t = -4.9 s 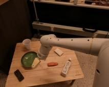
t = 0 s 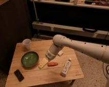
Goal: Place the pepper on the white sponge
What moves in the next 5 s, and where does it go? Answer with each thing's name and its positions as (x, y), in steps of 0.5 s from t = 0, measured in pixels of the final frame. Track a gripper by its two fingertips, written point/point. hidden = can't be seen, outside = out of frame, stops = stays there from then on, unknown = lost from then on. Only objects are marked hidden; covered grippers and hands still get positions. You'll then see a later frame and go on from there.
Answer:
robot's right gripper: (40, 68)/(47, 61) (41, 66)/(48, 59) (45, 62)/(52, 55) (45, 64)/(51, 55) (46, 65)/(51, 57) (46, 66)/(50, 58) (46, 66)/(50, 58) (46, 66)/(50, 58) stops

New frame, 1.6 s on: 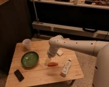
robot's right gripper: (45, 64)/(51, 55) (45, 65)/(50, 57) (46, 65)/(50, 57) (46, 66)/(50, 58) (46, 66)/(51, 58) (46, 66)/(51, 58) (46, 66)/(51, 58) stops

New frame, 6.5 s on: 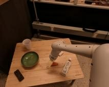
red pepper: (53, 64) (53, 64) (53, 64) (53, 64) (53, 64) (53, 65) (53, 65) (53, 65) (54, 66) (54, 66) (54, 64)
robot's right gripper: (47, 67)/(51, 58) (47, 67)/(51, 58) (46, 68)/(50, 59) (46, 69)/(50, 60) (46, 69)/(50, 61) (47, 67)/(49, 63) (48, 64)/(48, 63) (48, 64)/(48, 63) (48, 64)/(49, 62) (47, 68)/(50, 61) (48, 65)/(49, 61)

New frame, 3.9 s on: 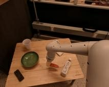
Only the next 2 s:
red pepper: (54, 65) (54, 67) (54, 64) (55, 62) (55, 59)
robot's right gripper: (48, 63)/(48, 62) (47, 68)/(49, 61) (48, 65)/(49, 61) (48, 63)/(49, 62) (49, 59)/(49, 58)

